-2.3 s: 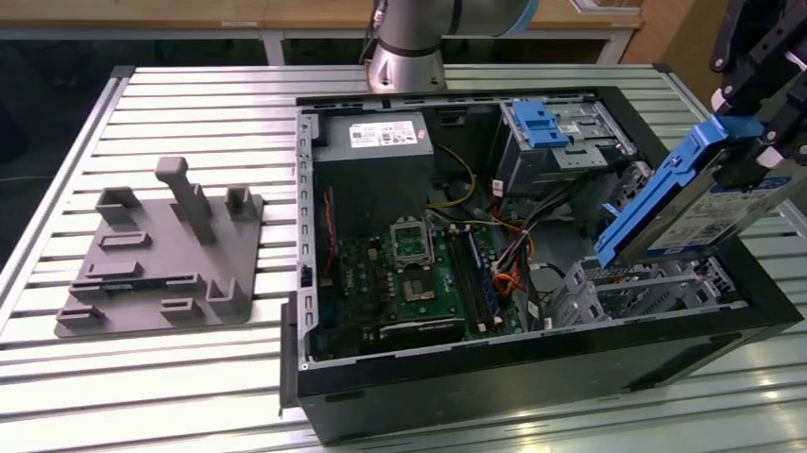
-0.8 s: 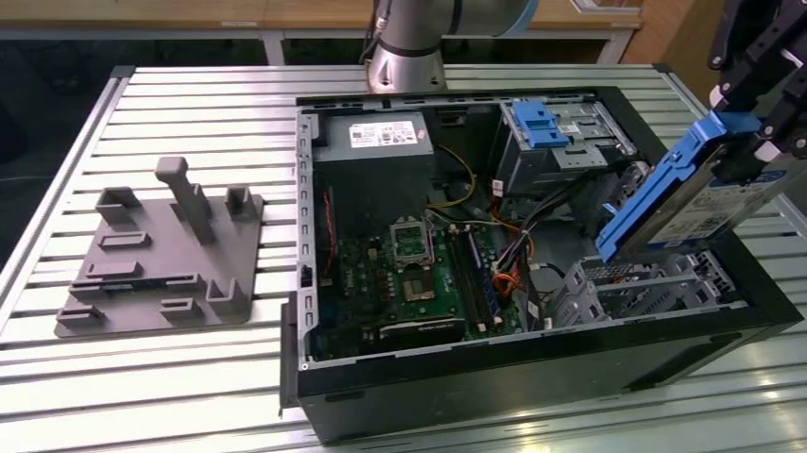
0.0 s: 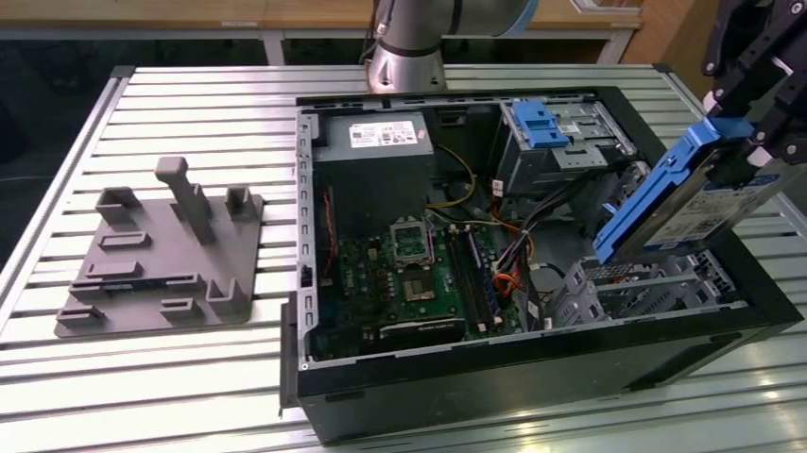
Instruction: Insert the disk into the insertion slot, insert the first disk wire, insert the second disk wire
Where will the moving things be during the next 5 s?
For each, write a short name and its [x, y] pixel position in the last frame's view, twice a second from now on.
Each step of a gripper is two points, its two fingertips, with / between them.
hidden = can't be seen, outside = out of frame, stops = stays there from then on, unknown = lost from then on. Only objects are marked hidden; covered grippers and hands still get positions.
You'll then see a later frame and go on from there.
hard disk in blue caddy: [697, 193] [694, 195] [691, 198] [688, 200] [686, 203] [685, 205] [683, 207] [682, 209] [681, 212] stops
gripper: [700, 148]/[722, 175] [696, 150]/[718, 178] [693, 154]/[714, 181] [690, 157]/[711, 185] [687, 161]/[708, 188] [686, 163]/[707, 190] [685, 165]/[706, 192] [683, 168]/[704, 195] [682, 170]/[702, 197] [682, 172]/[703, 199] [684, 176]/[704, 203]

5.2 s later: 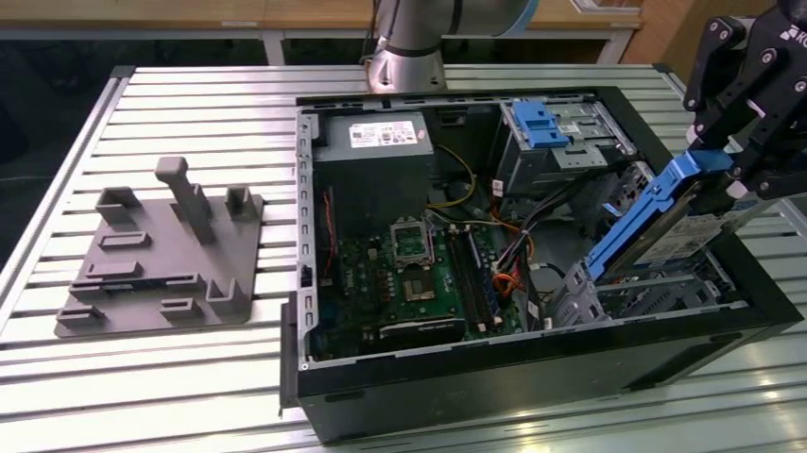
hard disk in blue caddy: [681, 218] [679, 220] [677, 223] [675, 226] [671, 232] [665, 238] [652, 252] [639, 269] [625, 286] [612, 302] [609, 306]
gripper: [683, 176]/[704, 204] [681, 179]/[701, 206] [679, 182]/[698, 209] [675, 186]/[694, 213] [669, 192]/[688, 220] [662, 200]/[681, 227] [657, 208]/[674, 235] [652, 208]/[674, 241] stops

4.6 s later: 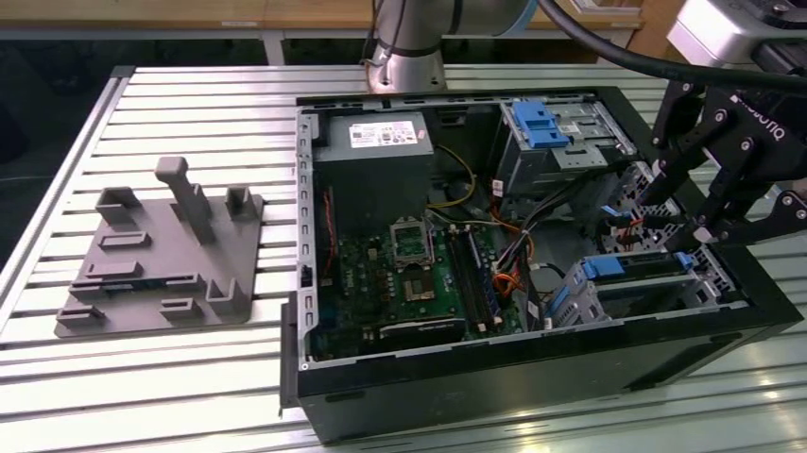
gripper: [651, 204]/[677, 244] [651, 204]/[677, 244] [652, 205]/[678, 245] [654, 205]/[679, 245] [643, 188]/[666, 225] [631, 172]/[653, 206] [636, 173]/[659, 205] [649, 174]/[673, 206] [658, 178]/[682, 209] [664, 184]/[687, 215] [662, 185]/[686, 214]

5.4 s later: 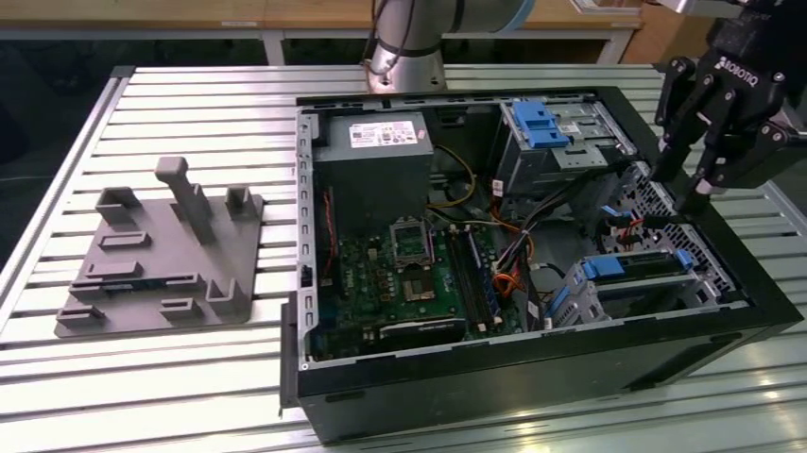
gripper: [660, 182]/[684, 209] [668, 184]/[693, 211] [671, 188]/[695, 214] [661, 187]/[684, 212] [657, 192]/[673, 210] [656, 198]/[670, 213] [653, 202]/[667, 217] [651, 205]/[664, 220] stops

